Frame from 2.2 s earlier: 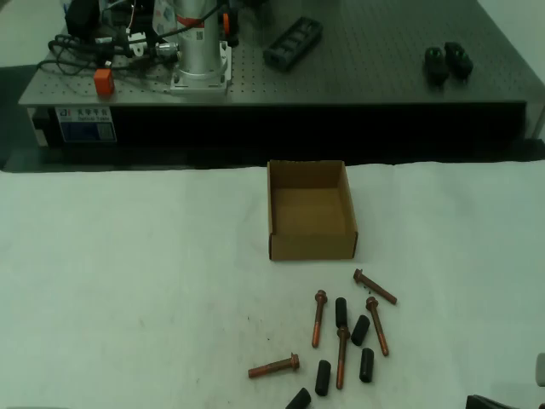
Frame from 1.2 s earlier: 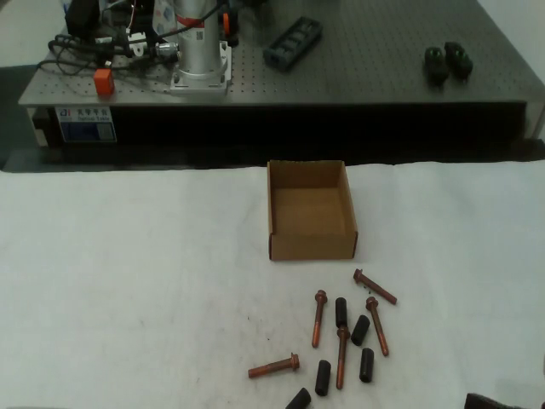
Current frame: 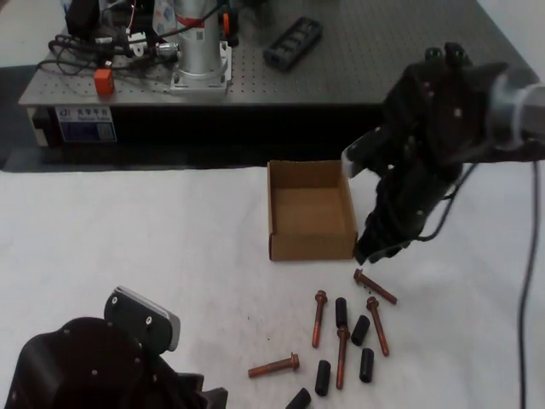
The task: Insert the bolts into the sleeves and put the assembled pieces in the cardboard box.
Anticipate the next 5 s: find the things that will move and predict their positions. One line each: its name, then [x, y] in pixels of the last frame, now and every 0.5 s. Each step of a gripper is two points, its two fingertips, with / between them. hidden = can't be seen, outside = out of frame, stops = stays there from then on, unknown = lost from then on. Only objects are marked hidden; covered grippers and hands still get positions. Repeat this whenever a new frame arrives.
copper bolt: [374, 286] [374, 290] [380, 283] [438, 301] [458, 329] [463, 346] [461, 345] [439, 308] [394, 224] [380, 255] [370, 262]
black sleeve: [298, 401] [298, 401] [298, 401] [298, 401] hidden hidden hidden hidden [365, 314] [365, 315] [360, 300]
left gripper: [202, 377]/[226, 393] [212, 386]/[235, 402] [245, 381]/[264, 401] [276, 383]/[304, 398] [284, 393]/[313, 405] [288, 399]/[311, 407] [291, 400]/[308, 407] [313, 374]/[328, 385] [369, 307]/[378, 325] [370, 308]/[379, 327] [364, 293]/[376, 308]
right gripper: [359, 261]/[375, 247] [364, 282]/[376, 271] [372, 282]/[383, 274] [431, 299]/[442, 291] [451, 326]/[462, 319] [456, 343]/[467, 336] [454, 342]/[465, 335] [431, 303]/[442, 294] [386, 216]/[393, 201] [371, 251]/[377, 233] [366, 267]/[372, 249]

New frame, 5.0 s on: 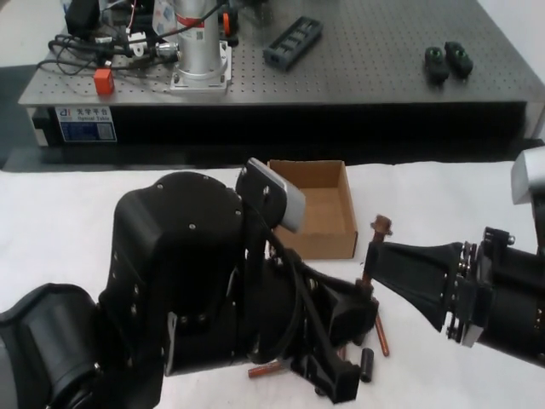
copper bolt: [370, 262] [332, 224] [329, 201] [336, 216] [341, 224] [341, 225] hidden hidden hidden hidden hidden
copper bolt: [377, 325] [377, 325] [377, 325] [377, 325] [377, 325] [381, 325] [428, 340] [477, 361] [490, 381] [488, 381] [454, 301]
black sleeve: [360, 300] hidden [334, 203] [336, 208] [340, 218] [341, 220] hidden hidden hidden hidden hidden
black sleeve: [323, 377] [323, 377] [323, 377] [323, 377] [323, 377] [323, 377] [323, 377] [323, 377] [322, 377] [322, 378] [334, 339]
left gripper: [364, 293]/[376, 308] [331, 213]/[342, 221] [323, 192]/[336, 193] [311, 174]/[328, 174] [283, 128]/[307, 127] [232, 188]/[258, 189] [260, 276]/[286, 282] [298, 356]/[324, 369] [305, 377]/[328, 393] [311, 375]/[331, 388] [329, 333]/[344, 346]
right gripper: [366, 267]/[372, 249] [412, 288]/[417, 268] [452, 325]/[457, 307] [427, 332]/[438, 318] [378, 314]/[398, 307] [374, 328]/[391, 321] [423, 343]/[436, 337] [472, 360]/[485, 355] [483, 377]/[496, 373] [481, 377]/[494, 373] [447, 299]/[457, 291]

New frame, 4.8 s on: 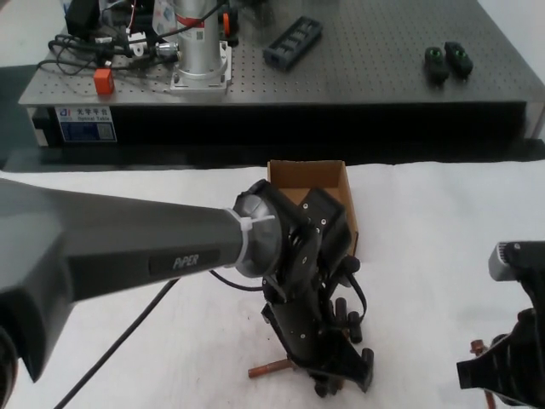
copper bolt: [485, 381] [408, 181] [368, 170] [356, 170] [344, 170] [332, 170] [331, 211] [328, 225] [328, 225] hidden hidden
black sleeve: [323, 379] [352, 278] [357, 250] hidden hidden hidden [330, 216] [327, 221] stops
left gripper: [313, 377]/[333, 388] [353, 268]/[360, 285] [360, 237]/[370, 251] [349, 214]/[359, 223] [337, 190]/[349, 195] [325, 167]/[338, 167] [322, 207]/[339, 208] [311, 197]/[334, 197] [263, 183]/[288, 183] [260, 223]/[284, 227] [291, 296]/[313, 306]
right gripper: [479, 377]/[492, 372] [399, 182]/[405, 169] [358, 167]/[364, 148] [390, 215]/[396, 196] [422, 262]/[427, 244] [455, 310]/[458, 291] [452, 338]/[455, 318] [409, 352]/[416, 328] [370, 367]/[388, 355] [374, 356]/[395, 351] [404, 326]/[422, 323]

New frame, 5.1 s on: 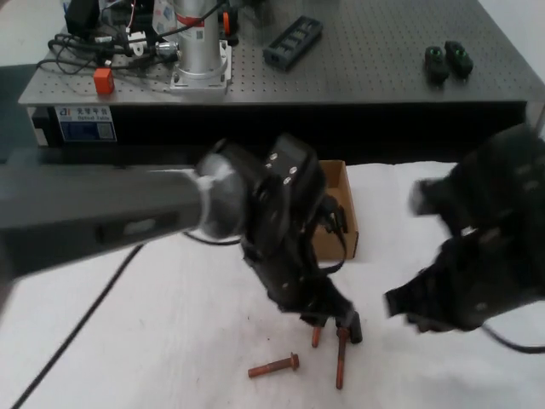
copper bolt: [318, 318] [318, 318] [315, 313] [335, 217] [342, 176] [346, 174] [348, 170] [369, 167] [341, 169] [311, 204] [307, 222]
black sleeve: hidden hidden hidden [340, 284] [337, 239] [343, 224] [348, 206] [369, 159] [340, 163] [310, 199] [307, 219]
left gripper: [297, 311]/[318, 322] [307, 307]/[328, 320] [310, 310]/[322, 316] [334, 201]/[343, 210] [343, 153]/[351, 163] [347, 152]/[354, 162] [349, 153]/[356, 164] [333, 171]/[347, 181] [307, 215]/[320, 226] [298, 239]/[311, 251] [296, 244]/[309, 257]
right gripper: [410, 320]/[427, 317] [493, 282]/[505, 274] [490, 289]/[503, 281] [376, 288]/[382, 274] [327, 243]/[330, 228] [332, 227]/[336, 210] [338, 208]/[342, 193] [359, 164]/[365, 151] [333, 170]/[343, 163] [314, 165]/[330, 163] [328, 171]/[349, 170]

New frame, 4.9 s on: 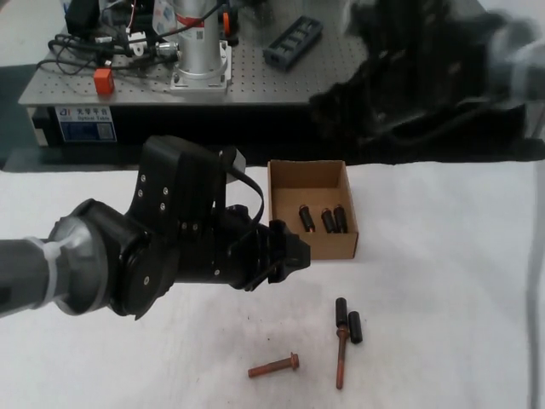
copper bolt: [341, 356] [341, 356] [330, 355] [330, 355] [330, 355] [330, 355] [334, 354] [326, 241] [340, 208] [344, 208] [345, 209]
black sleeve: [355, 327] [355, 327] [358, 328] hidden hidden hidden hidden [376, 347] [353, 301] [346, 281] [343, 278]
left gripper: [296, 244]/[309, 256] [296, 245]/[309, 257] [296, 245]/[309, 257] [302, 288]/[322, 299] [308, 332]/[335, 340] [319, 349]/[339, 356] [328, 351]/[341, 356] [325, 230]/[333, 238] [341, 195]/[348, 204] [345, 194]/[353, 203] [346, 196]/[353, 205]
right gripper: [324, 134]/[344, 133] [345, 322]/[369, 320] [352, 339]/[367, 334] [409, 335]/[423, 330] [466, 331]/[480, 326] [489, 339]/[502, 334] [475, 333]/[489, 329] [389, 351]/[394, 338] [345, 310]/[347, 294] [337, 290]/[340, 274] [334, 288]/[337, 272]

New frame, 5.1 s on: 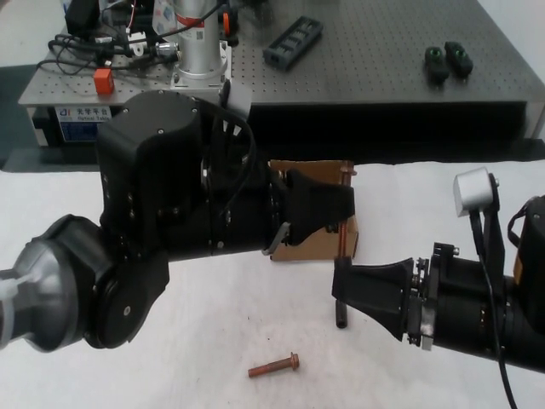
copper bolt: hidden hidden hidden [307, 222] [300, 224] hidden hidden [292, 226] hidden hidden hidden
copper bolt: [345, 209] [344, 209] [380, 183] [337, 164] [320, 223] stops
black sleeve: hidden hidden hidden [307, 219] [300, 222] hidden hidden [292, 223] hidden hidden hidden
black sleeve: [342, 278] [341, 245] [381, 176] hidden [320, 219] stops
black sleeve: [341, 313] [341, 313] [341, 313] [341, 313] [341, 313] [341, 313] [341, 313] [342, 313] [375, 316] [428, 321] [455, 325]
left gripper: [347, 196]/[353, 205] [347, 196]/[353, 205] [342, 176]/[357, 184] [300, 219]/[313, 229] [294, 226]/[305, 238] [293, 227]/[304, 239] [292, 228]/[302, 240] [277, 278]/[288, 312] [271, 315]/[280, 353] [271, 342]/[278, 375] [273, 360]/[277, 376]
right gripper: [333, 288]/[336, 272] [333, 258]/[337, 242] [368, 181]/[374, 168] [330, 163]/[342, 160] [310, 210]/[330, 210] [321, 268]/[344, 265] [331, 326]/[357, 320] [333, 322]/[352, 319] [366, 323]/[383, 321] [419, 329]/[438, 327] [445, 333]/[465, 331]

